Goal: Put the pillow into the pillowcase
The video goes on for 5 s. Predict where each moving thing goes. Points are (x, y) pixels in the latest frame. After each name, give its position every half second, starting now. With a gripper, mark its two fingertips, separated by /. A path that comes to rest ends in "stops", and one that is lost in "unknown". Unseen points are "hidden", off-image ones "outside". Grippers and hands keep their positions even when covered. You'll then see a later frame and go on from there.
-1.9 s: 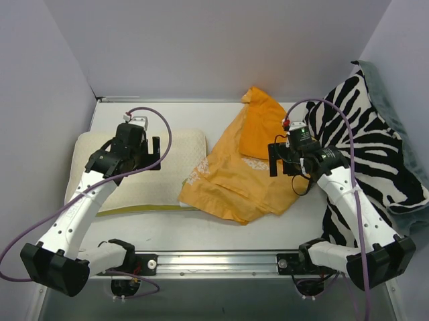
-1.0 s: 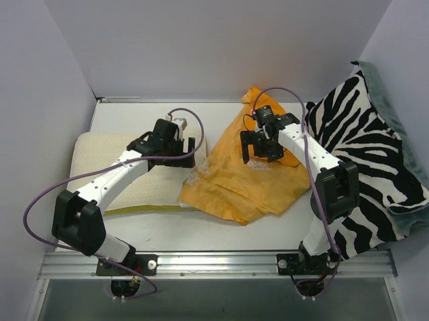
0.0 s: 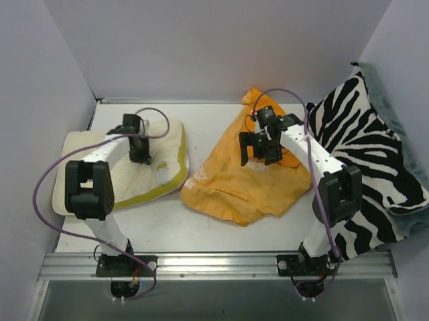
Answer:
cream pillow with yellow-green trim: (122, 166) (125, 145) (113, 151) (116, 151) (119, 149) stops
orange pillowcase: (249, 169) (249, 170) (249, 170) (249, 170) (249, 170) (245, 162) (218, 153) (217, 153) (219, 160) (231, 152) (239, 153)
robot's left gripper: (147, 163)/(147, 163) (142, 131)/(142, 131) (122, 131)/(122, 131) (146, 144)/(165, 135) (196, 191)/(212, 194) (193, 167)/(193, 167) (165, 141)/(167, 141) (156, 146)/(172, 144) (161, 145)/(161, 145) (170, 107)/(176, 106) (189, 162)/(202, 166)
robot's right gripper: (242, 164)/(266, 164) (240, 161)/(264, 162) (242, 159)/(266, 159) (248, 172)/(272, 169) (245, 175)/(268, 173) (260, 164)/(282, 167) (261, 155)/(284, 160) (249, 144)/(266, 147) (277, 152)/(279, 153) (302, 150)/(304, 151) (302, 151)/(304, 152)

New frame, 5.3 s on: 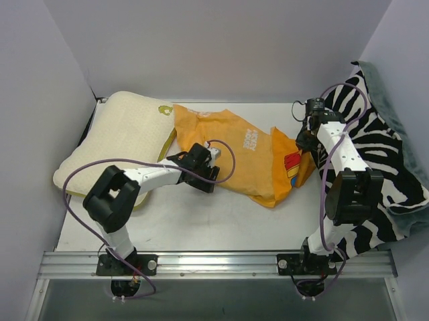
orange pillowcase: (243, 154) (244, 153) (242, 160) (239, 176) (239, 185) (241, 180) (249, 169) (257, 158) (260, 156) (252, 158) (253, 160)
robot's left gripper: (201, 186)/(212, 191) (216, 181)/(216, 181) (210, 156)/(210, 156) (200, 206)/(200, 206) (184, 173)/(201, 176) (167, 178)/(185, 178) (169, 192)/(182, 192) (193, 171)/(201, 169) (175, 157)/(188, 151) (170, 164)/(179, 160) (191, 168)/(199, 165)
robot's right gripper: (301, 149)/(303, 150) (300, 148)/(302, 149) (301, 143)/(303, 144) (303, 162)/(305, 163) (277, 134)/(300, 139) (231, 171)/(249, 168) (272, 142)/(274, 142) (239, 141)/(254, 142) (211, 155)/(230, 153) (217, 159)/(219, 159) (241, 148)/(242, 149)

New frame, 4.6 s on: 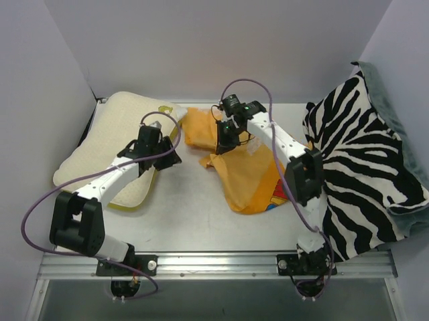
orange pillowcase: (249, 160) (254, 160) (256, 162) (257, 163) (250, 165) (234, 174) (232, 175) (227, 178) (229, 178) (229, 171) (232, 165)
robot's left gripper: (173, 164)/(181, 160) (194, 168)/(204, 166) (215, 164)/(226, 159) (228, 162)/(229, 162) (210, 168)/(210, 168) (162, 209)/(180, 209) (166, 196)/(181, 197) (162, 176)/(167, 176) (150, 145)/(170, 144) (133, 150)/(153, 146) (132, 162)/(153, 156)
robot's right gripper: (218, 154)/(219, 154) (240, 154)/(242, 155) (243, 161)/(244, 162) (241, 160)/(249, 164) (260, 157)/(273, 162) (260, 155)/(275, 161) (250, 162)/(268, 166) (257, 191)/(274, 193) (273, 161)/(292, 164) (272, 169)/(286, 171) (269, 130)/(286, 137)

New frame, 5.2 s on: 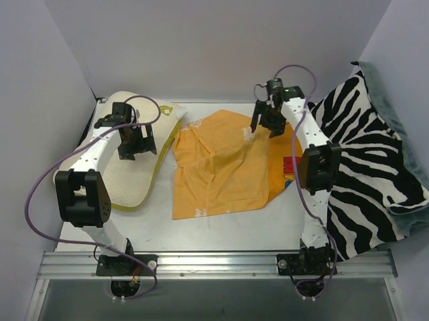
cream pillow with yellow-green trim: (119, 149) (121, 162) (122, 173) (122, 173) (123, 182) (129, 185) (128, 186) (128, 188) (136, 183) (146, 191) (146, 192)
orange pillowcase: (233, 165) (239, 173) (244, 181) (244, 181) (245, 174) (247, 174) (252, 176) (254, 176) (251, 174) (243, 170) (243, 170)
robot's left gripper: (136, 159)/(156, 153) (140, 169)/(149, 167) (128, 168)/(149, 163) (135, 142)/(153, 138) (137, 159)/(151, 156) (141, 159)/(160, 161) (144, 156)/(163, 161) (156, 168)/(157, 168) (156, 164)/(156, 164) (166, 182)/(166, 182) (165, 183)/(165, 183)
robot's right gripper: (252, 134)/(269, 138) (234, 191)/(251, 189) (254, 178)/(274, 175) (256, 166)/(275, 167) (247, 153)/(265, 155) (247, 155)/(270, 158) (239, 195)/(262, 193) (253, 182)/(277, 179) (234, 168)/(249, 165) (212, 156)/(228, 155) (221, 169)/(232, 168)

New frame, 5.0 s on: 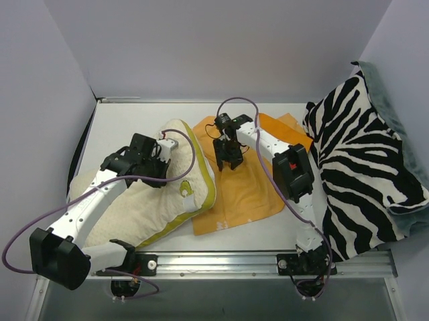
cream pillow with yellow-green trim: (146, 192) (159, 199) (171, 200) (173, 190) (169, 177) (172, 180) (173, 182) (173, 182) (174, 180) (175, 178) (175, 175)
orange pillowcase: (243, 170) (243, 169) (243, 167) (244, 168) (243, 163) (244, 163) (245, 162) (245, 162) (245, 160) (246, 156) (247, 152)
robot's left gripper: (165, 184)/(165, 184) (178, 193)/(178, 193) (196, 204)/(196, 204) (197, 178)/(197, 178) (192, 167)/(192, 167) (195, 167)/(204, 172) (206, 181)/(218, 196) (218, 198)/(219, 201) (218, 193)/(218, 193) (215, 169)/(215, 169) (216, 174)/(230, 182)
robot's right gripper: (221, 170)/(232, 169) (235, 164)/(237, 164) (243, 160)/(245, 159) (244, 166)/(246, 165) (239, 161)/(241, 161) (232, 156)/(234, 156) (233, 160)/(239, 161) (242, 176)/(250, 178) (245, 179)/(247, 179) (240, 166)/(242, 167) (230, 163)/(232, 163)

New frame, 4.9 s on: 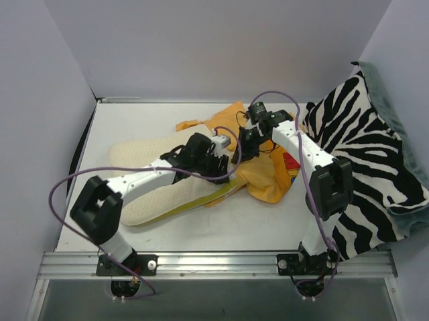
orange pillowcase: (247, 152) (247, 152) (246, 150) (245, 146) (244, 143) (244, 143) (248, 150) (250, 156) (251, 162) (252, 165) (252, 165)
robot's left gripper: (221, 176)/(229, 181) (181, 130)/(200, 137) (203, 174)/(217, 188) (208, 187)/(208, 188) (215, 177)/(215, 177) (211, 173)/(211, 173) (215, 166)/(215, 166) (215, 181)/(220, 184) (197, 161)/(210, 164) (181, 167)/(194, 168) (173, 168)/(187, 167)
robot's right gripper: (232, 162)/(233, 162) (221, 168)/(237, 170) (245, 184)/(256, 185) (243, 200)/(255, 205) (222, 185)/(231, 191) (219, 187)/(221, 188) (228, 209)/(230, 209) (242, 166)/(250, 168) (220, 163)/(229, 163) (224, 160)/(235, 158) (226, 166)/(231, 165)

